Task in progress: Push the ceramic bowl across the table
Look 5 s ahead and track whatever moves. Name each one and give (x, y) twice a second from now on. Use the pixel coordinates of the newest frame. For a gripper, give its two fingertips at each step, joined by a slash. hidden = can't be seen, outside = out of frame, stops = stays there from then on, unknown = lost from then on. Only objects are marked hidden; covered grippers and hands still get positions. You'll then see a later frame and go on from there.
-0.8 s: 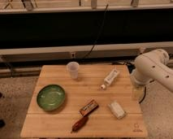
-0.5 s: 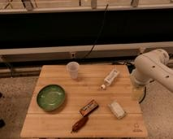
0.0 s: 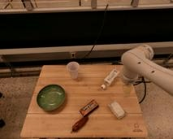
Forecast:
robot's right gripper: (125, 96)/(118, 78) (117, 93)/(110, 75) (106, 92)/(99, 74) (96, 92)/(88, 76) (90, 94)/(81, 79) (86, 95)/(77, 80) (84, 95)/(74, 81) (82, 95)/(72, 81) (82, 95)/(72, 83) (79, 92)/(74, 87) (77, 90)/(77, 90)

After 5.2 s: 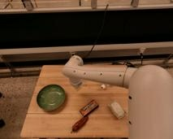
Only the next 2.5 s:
green ceramic bowl: (51, 98) (51, 98) (51, 98) (51, 98) (44, 100) (41, 102)
robot's right gripper: (77, 91)/(76, 90) (76, 92)/(75, 91) (73, 93)/(72, 92) (68, 94)/(67, 94) (62, 96)/(61, 96) (59, 97)/(58, 97)

